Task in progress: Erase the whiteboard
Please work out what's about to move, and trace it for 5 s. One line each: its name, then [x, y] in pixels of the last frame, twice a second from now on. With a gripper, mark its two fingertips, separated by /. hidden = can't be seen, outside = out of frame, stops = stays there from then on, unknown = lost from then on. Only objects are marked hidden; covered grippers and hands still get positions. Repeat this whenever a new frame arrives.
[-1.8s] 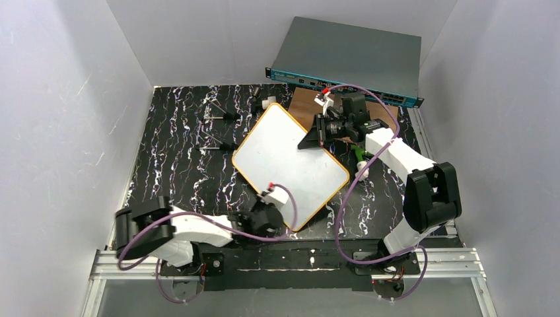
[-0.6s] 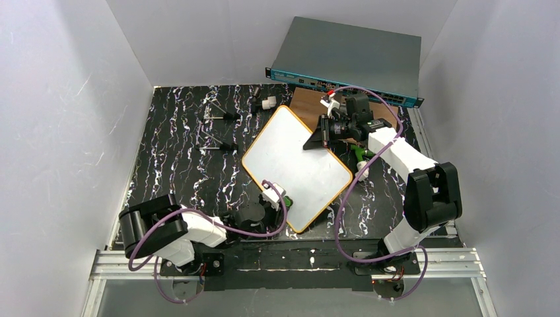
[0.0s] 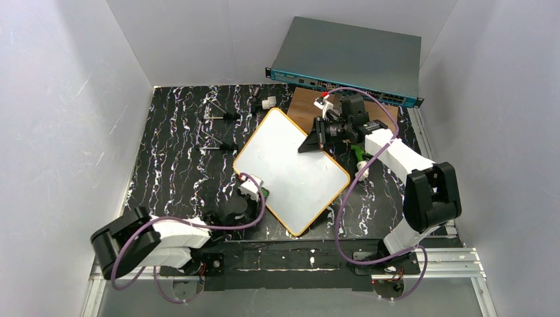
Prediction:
yellow-framed whiteboard: [290, 172] [304, 179] [318, 185] [325, 182] [330, 181] [328, 185] [327, 188] [326, 188] [325, 186] [322, 189] [312, 186]
green bone-shaped eraser: [261, 194] [258, 199] [256, 203] [260, 204] [263, 206] [263, 206] [263, 206] [263, 206] [263, 206] [263, 206] hidden
robot's left gripper: [264, 196]/[267, 198] [255, 184]/[258, 185] [259, 206]/[261, 206] [253, 203]/[270, 205] [252, 202]/[270, 204] [249, 200]/[269, 202] [251, 197]/[270, 199] [254, 174]/[270, 184] [274, 168]/[277, 176] [275, 177]/[276, 185] [274, 185]/[274, 185]
robot's right gripper: [299, 149]/[299, 149] [305, 156]/[305, 156] [325, 166]/[326, 165] [334, 163]/[334, 162] [333, 165]/[334, 165] [332, 168]/[332, 168] [325, 172]/[326, 171] [328, 174]/[329, 173] [326, 170]/[326, 170] [323, 171]/[323, 171] [320, 169]/[320, 161]

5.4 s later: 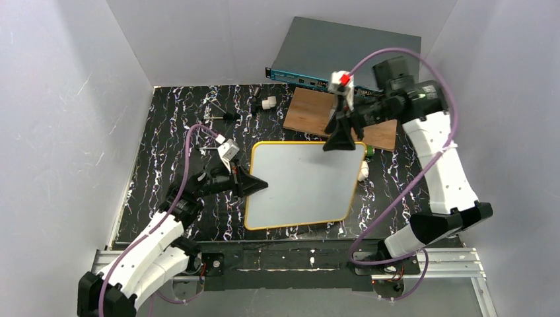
yellow-framed whiteboard: [303, 184] [266, 168] [245, 139] [225, 110] [206, 83] [206, 93] [207, 103] [203, 110] [198, 115] stops
robot's left gripper: [268, 183]/[268, 184] [241, 168]/[241, 168] [219, 133]/[219, 133] [209, 100]/[209, 100] [201, 82]/[201, 82] [203, 94]/[203, 94] [200, 110]/[200, 110] [202, 127]/[202, 127] [204, 136]/[204, 136] [191, 147]/[198, 145] [184, 155]/[203, 148]
robot's right gripper: [323, 148]/[325, 133] [342, 156]/[345, 141] [340, 169]/[344, 155] stops

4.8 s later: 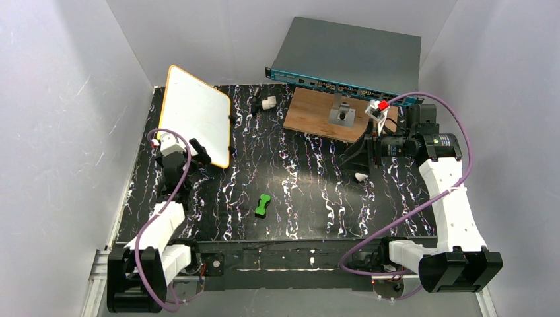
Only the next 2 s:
robot's left gripper: [181, 155]/[203, 147] [172, 161]/[197, 153] [186, 158]/[211, 158] [187, 161]/[213, 164] [190, 164]/[215, 167]
robot's right gripper: [340, 165]/[344, 153] [347, 164]/[356, 151] [370, 156]/[391, 145] [368, 155]/[387, 147] [369, 151]/[390, 145]

